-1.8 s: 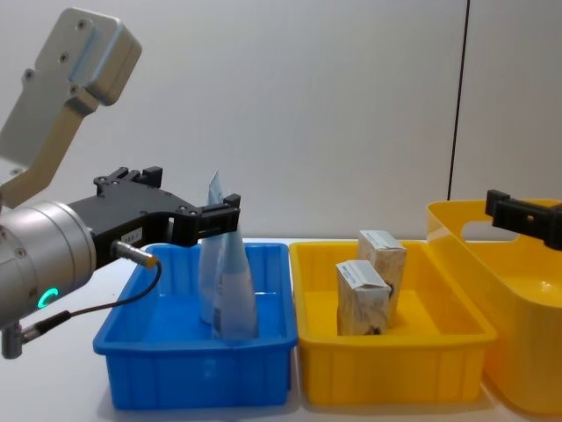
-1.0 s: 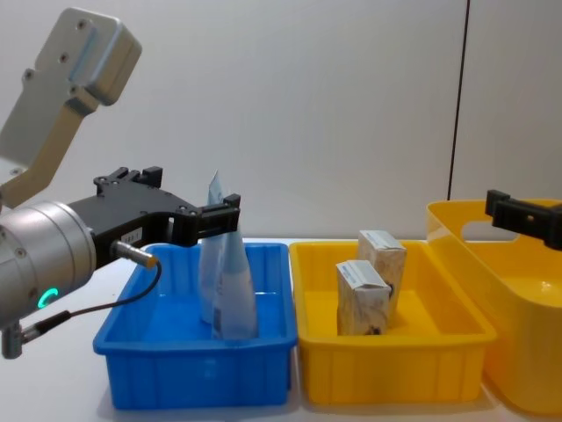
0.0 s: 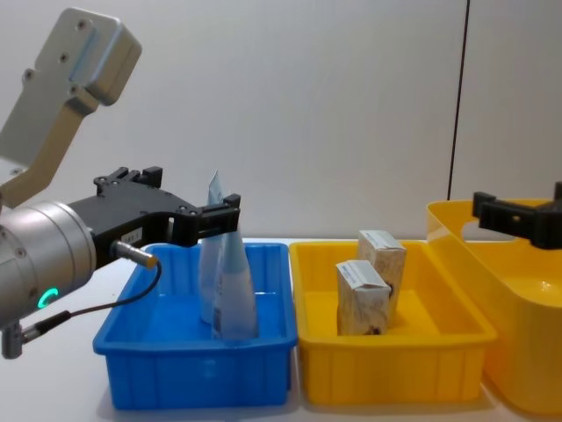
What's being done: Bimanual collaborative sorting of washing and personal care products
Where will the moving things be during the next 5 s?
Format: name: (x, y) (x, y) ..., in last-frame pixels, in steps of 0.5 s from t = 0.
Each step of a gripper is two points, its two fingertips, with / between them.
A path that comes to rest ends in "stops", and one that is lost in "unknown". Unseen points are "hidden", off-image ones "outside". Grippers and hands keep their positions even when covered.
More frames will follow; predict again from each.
beige soap box: (363, 304) (363, 304) (363, 304) (363, 304) (363, 304) (360, 302) (357, 285) (354, 245) (409, 198) (478, 148) (503, 148)
right gripper: (477, 206)/(559, 193) (419, 243)/(498, 226) (362, 280)/(437, 259) (329, 296)/(401, 275) (324, 295)/(392, 273) (331, 289)/(381, 273) (337, 267)/(370, 256) (336, 219)/(370, 210) (393, 171)/(427, 162) (464, 122)/(498, 115) (492, 117)/(525, 110)

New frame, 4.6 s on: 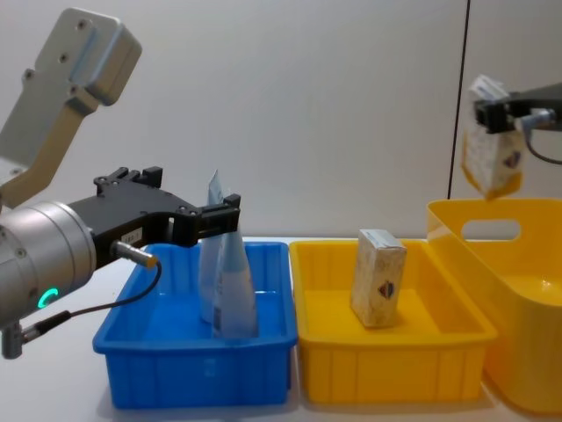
beige soap box: (492, 138) (506, 150) (521, 162) (536, 174) (536, 213) (537, 251) (537, 290) stops
left gripper: (235, 212)/(156, 178) (235, 212)/(156, 178) (235, 212)/(156, 178) (235, 212)/(156, 178) (249, 225)/(172, 192) (262, 238)/(187, 206) (275, 251)/(203, 220) (271, 258)/(202, 226) (268, 265)/(202, 232) (262, 260)/(210, 235) (256, 255)/(218, 238)
right gripper: (479, 113)/(512, 105) (495, 118)/(528, 111) (512, 124)/(545, 117) (529, 129)/(560, 123) (523, 129)/(560, 122) (517, 129)/(560, 121) (512, 129)/(560, 120) stops

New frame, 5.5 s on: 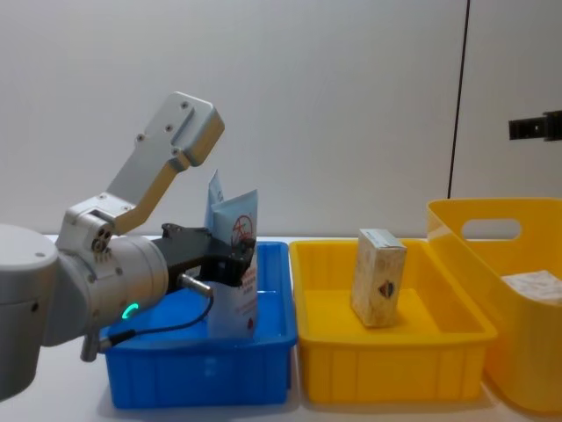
blue and white cleanser tube: (234, 273) (235, 248) (257, 165) (279, 85) (294, 58) (296, 64) (304, 68) (312, 71) (319, 74) (325, 75) (331, 77)
left gripper: (249, 250)/(227, 241) (254, 218)/(231, 210) (273, 134)/(251, 127) (296, 50)/(275, 46) (313, 20)/(291, 17) (316, 30)/(295, 25) (326, 32)/(304, 27) (335, 33)/(313, 28) (343, 35)/(321, 29) (347, 36)/(326, 30) (352, 37)/(331, 31)
right gripper: (512, 129)/(560, 120) (512, 129)/(560, 120) (509, 127)/(560, 118) (488, 116)/(553, 105) (438, 104)/(501, 87) (379, 109)/(436, 84) (350, 130)/(401, 96) (320, 150)/(367, 108) (300, 162)/(345, 115) (295, 159)/(341, 114) (289, 156)/(338, 114)

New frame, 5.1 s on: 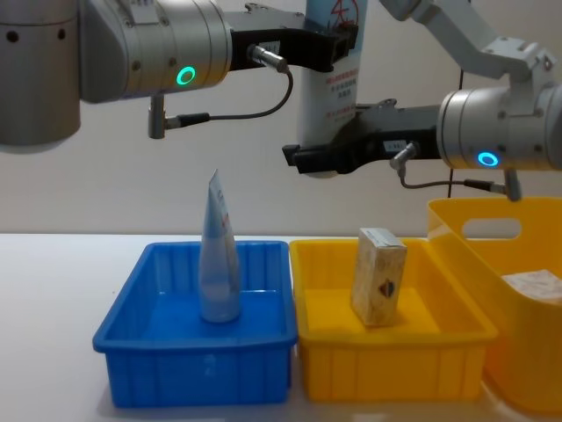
blue and white cleanser tube: (332, 77) (330, 76) (331, 79) (357, 65) (421, 33) (522, 7) (559, 35) (560, 92) (558, 121) (554, 132) (555, 130)
left gripper: (353, 37)/(332, 32) (353, 37)/(332, 32) (362, 38)/(322, 24) (375, 44)/(313, 18) (382, 47)/(308, 16) stops
right gripper: (288, 156)/(337, 113) (291, 150)/(328, 122) (291, 153)/(328, 124) (317, 138)/(354, 111) (379, 106)/(416, 83) (479, 76)/(516, 55) (540, 90)/(560, 72) (548, 138)/(560, 120) (544, 171)/(560, 153) (532, 194)/(560, 176) (531, 194)/(560, 176)

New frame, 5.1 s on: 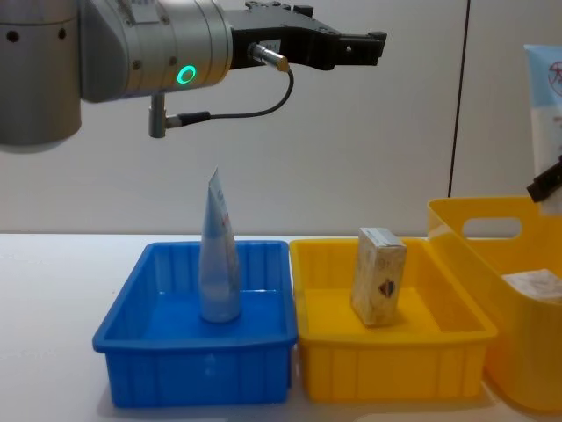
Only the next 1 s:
blue and white cleanser tube: (555, 129) (550, 146) (553, 287)

